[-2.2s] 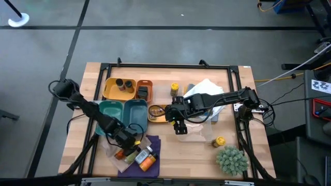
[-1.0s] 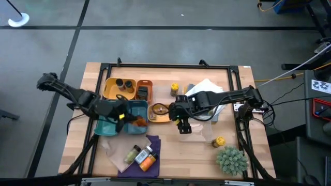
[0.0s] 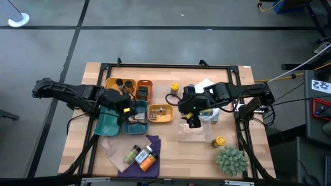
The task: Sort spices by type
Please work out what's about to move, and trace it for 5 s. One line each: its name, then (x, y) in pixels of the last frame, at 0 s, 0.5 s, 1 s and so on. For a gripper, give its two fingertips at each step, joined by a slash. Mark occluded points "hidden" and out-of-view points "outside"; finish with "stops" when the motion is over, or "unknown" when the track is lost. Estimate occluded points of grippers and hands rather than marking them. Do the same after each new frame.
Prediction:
robot's left gripper: (137, 114)/(137, 114) (132, 133)/(132, 134) (126, 145)/(126, 149) (128, 149)/(130, 154) (128, 150)/(132, 155) (127, 151)/(131, 156) (130, 150)/(134, 155) (133, 153)/(135, 158) (133, 154)/(135, 158) (134, 153)/(136, 156) (134, 139)/(135, 142)
robot's right gripper: (182, 118)/(180, 104) (179, 121)/(177, 106) (179, 121)/(177, 107) (180, 123)/(177, 109) (180, 123)/(177, 109) (180, 123)/(177, 109) (180, 123)/(177, 109) (180, 123)/(177, 109) (182, 123)/(179, 109) (189, 113)/(187, 97) (189, 111)/(188, 96)

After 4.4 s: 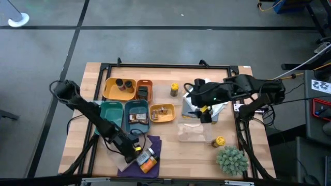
green herb jar with black cap: hidden hidden hidden (132, 138) (132, 136) (133, 134) (133, 134) (132, 134) (131, 132) (130, 123) (131, 109)
robot's left gripper: (134, 153)/(135, 156) (136, 140)/(136, 143) (132, 139)/(132, 143) (133, 138)/(133, 142) (135, 136)/(135, 141) (136, 135)/(135, 139) (136, 134)/(135, 139) (136, 135)/(135, 140) (132, 137)/(130, 145) (125, 115)/(125, 122) (120, 94)/(123, 100)
robot's right gripper: (188, 113)/(186, 98) (189, 111)/(188, 96) (182, 112)/(182, 97) (159, 130)/(157, 116) (144, 136)/(141, 123) (140, 142)/(136, 129) (139, 143)/(135, 130) (137, 140)/(134, 132) (137, 140)/(134, 132) (132, 117)/(132, 109) (135, 92)/(137, 85)

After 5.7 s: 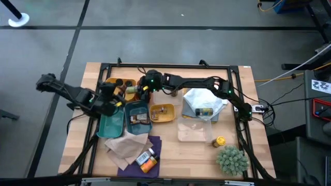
robot's left gripper: (121, 82)/(127, 87) (122, 82)/(126, 84) (125, 86)/(127, 87) (127, 89)/(128, 89) (127, 89)/(127, 89) (127, 90)/(127, 90) (124, 91)/(124, 92) (125, 92)/(125, 92) (124, 92)/(124, 92) (126, 89)/(126, 89) (134, 112)/(134, 112)
robot's right gripper: (137, 92)/(138, 86) (136, 92)/(138, 86) (136, 92)/(138, 86) (136, 92)/(138, 85) (136, 92)/(138, 85) (136, 93)/(138, 85) (136, 92)/(138, 84) (140, 89)/(141, 80) (148, 88)/(150, 79) (154, 90)/(156, 81) (159, 106)/(159, 96)

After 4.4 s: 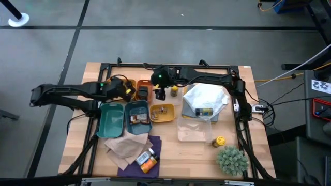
robot's left gripper: (125, 88)/(125, 88) (135, 109)/(135, 109) (138, 125)/(138, 125) (151, 139)/(150, 139) (150, 140)/(150, 140) (149, 140)/(149, 140) (149, 140)/(149, 140) (149, 140)/(149, 140) (149, 140)/(149, 140) (149, 140)/(149, 140) (148, 131)/(148, 131)
robot's right gripper: (153, 90)/(155, 81) (159, 101)/(158, 91) (164, 138)/(161, 128) (166, 156)/(163, 145) (187, 145)/(194, 136) (201, 149)/(208, 140) (213, 142)/(219, 133) (216, 142)/(223, 135) (217, 144)/(224, 137) (214, 146)/(221, 139) (212, 147)/(218, 141)

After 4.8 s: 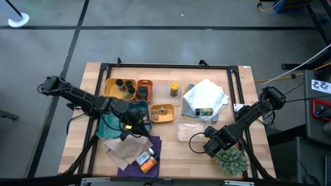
spice jar with yellow cap: hidden hidden (183, 126) (177, 106) (173, 94) (174, 96) hidden hidden hidden (177, 97) hidden
robot's left gripper: (149, 137)/(149, 137) (146, 125)/(146, 125) (142, 113)/(142, 113) (142, 111)/(142, 111) (143, 106)/(143, 106) (143, 106)/(143, 106) (143, 106)/(143, 106) (142, 107)/(142, 107) (142, 107)/(142, 107) (142, 119)/(142, 119) (147, 138)/(147, 139)
robot's right gripper: (213, 147)/(218, 141) (210, 151)/(216, 144) (194, 146)/(199, 139) (177, 106)/(183, 100) (175, 96)/(179, 90) (176, 97)/(179, 90) (176, 100)/(179, 93) (176, 100)/(179, 92) (177, 98)/(180, 89) (176, 94)/(180, 85) (176, 109)/(178, 99)

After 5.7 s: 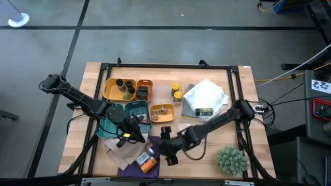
orange spice bottle with black cap: (149, 164) (149, 164) (149, 164) (151, 160) (152, 156) (156, 150) (156, 139) hidden hidden hidden hidden
robot's left gripper: (145, 142)/(145, 143) (145, 142)/(145, 142) (145, 141)/(145, 142) (145, 141)/(145, 142) (145, 141)/(145, 142) (147, 139)/(146, 140) (154, 128)/(152, 136) (159, 126)/(158, 134) (160, 127)/(159, 135) (160, 127)/(159, 136) (160, 130)/(158, 138)
robot's right gripper: (160, 152)/(159, 141) (157, 161)/(154, 151) (158, 162)/(155, 152) (157, 162)/(154, 153) (160, 159)/(158, 152) (169, 148)/(168, 140) (176, 138)/(175, 130) (175, 134)/(174, 127) (168, 133)/(168, 125) (163, 133)/(163, 125) (162, 133)/(162, 125)

